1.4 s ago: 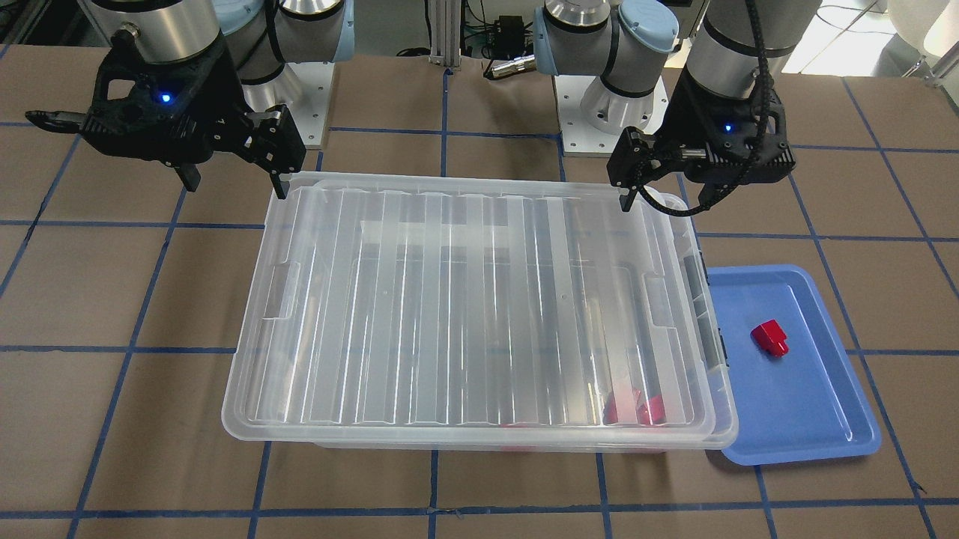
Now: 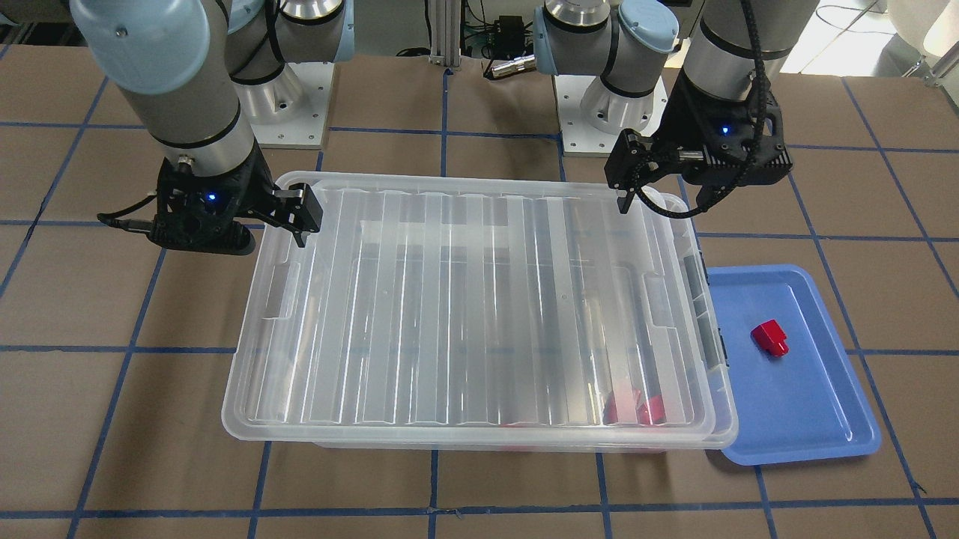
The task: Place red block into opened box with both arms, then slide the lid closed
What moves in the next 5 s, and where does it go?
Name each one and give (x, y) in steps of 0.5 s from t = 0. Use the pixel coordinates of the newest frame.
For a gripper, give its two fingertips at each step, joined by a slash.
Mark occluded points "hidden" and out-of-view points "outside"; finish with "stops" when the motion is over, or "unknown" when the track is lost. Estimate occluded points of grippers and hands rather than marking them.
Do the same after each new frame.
clear plastic lid: (472, 304) (467, 304) (462, 304) (440, 303) (400, 302) (359, 301) (344, 301) (337, 300) stops
robot's left gripper: (695, 209)/(624, 209) (695, 209)/(624, 210) (695, 209)/(624, 210) (695, 209)/(623, 209) (695, 209)/(624, 209) (696, 208)/(624, 208) (699, 206)/(627, 207) (703, 205)/(631, 206) (706, 204)/(634, 204) (758, 215)/(686, 219) (828, 259)/(770, 271)
robot's right gripper: (299, 239)/(228, 233) (295, 278)/(226, 276) (273, 286)/(203, 283) (233, 289)/(160, 285) (167, 289)/(94, 282) (148, 288)/(74, 280) (129, 287)/(56, 276) (123, 286)/(47, 275) (156, 255)/(77, 249) (264, 191)/(187, 187) (297, 182)/(221, 178)

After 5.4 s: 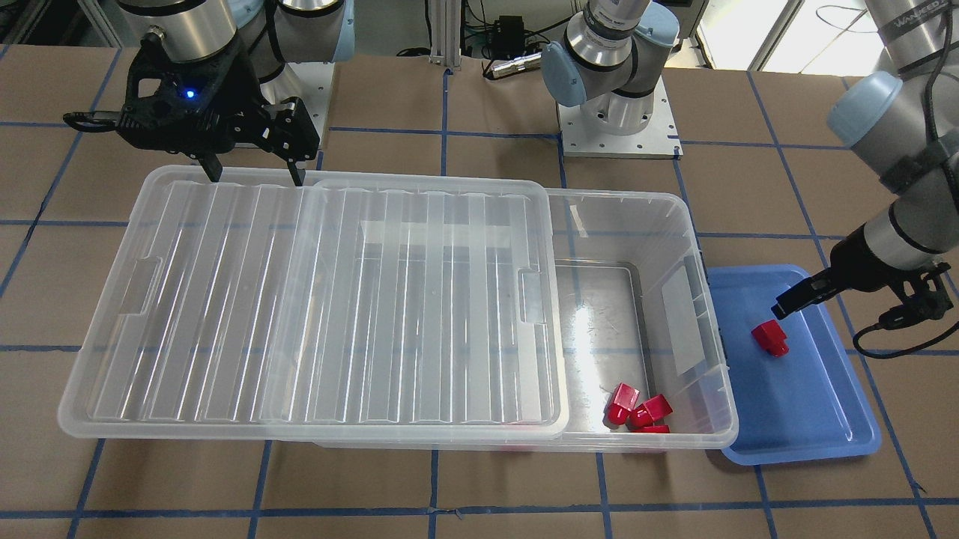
red block: (770, 337) (772, 339) (774, 341) (779, 341) (785, 316) (715, 308) (652, 302) (622, 310) (609, 314) (596, 317) (592, 317)
robot's left gripper: (819, 295)/(775, 312) (788, 316)/(751, 333) (777, 323)/(744, 338) (774, 328)/(759, 334) (787, 300)/(769, 305) (713, 283)/(690, 285) (653, 290)/(631, 291) (615, 301)/(595, 301) (602, 303)/(584, 304) (621, 311)/(581, 311) (666, 279)/(605, 279)
robot's right gripper: (297, 181)/(221, 177) (297, 181)/(221, 177) (297, 181)/(222, 178) (298, 181)/(222, 178) (298, 181)/(222, 178) (293, 183)/(217, 179) (222, 192)/(144, 188) (94, 221)/(18, 217) (77, 257)/(4, 254) (88, 271)/(19, 269) (121, 276)/(52, 276)

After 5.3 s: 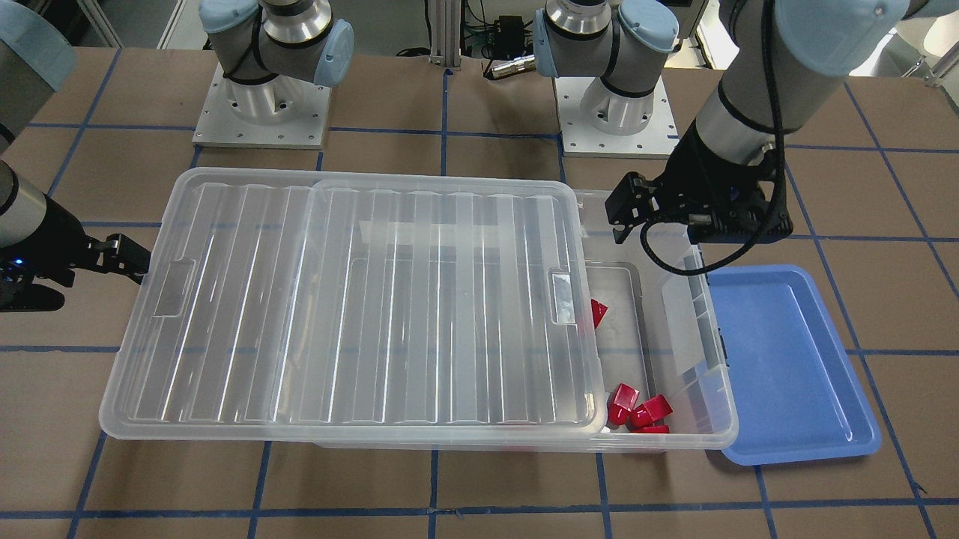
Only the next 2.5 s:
clear plastic lid: (364, 301) (411, 302) (457, 304) (480, 304) stops
robot's left gripper: (684, 244)/(618, 243) (706, 214)/(635, 214) (699, 210)/(627, 209) (710, 206)/(637, 207) stops
robot's right gripper: (142, 278)/(73, 280) (196, 282)/(128, 282) (248, 284)/(180, 283) (250, 285)/(180, 285) (249, 229)/(168, 231) (279, 190)/(197, 192)

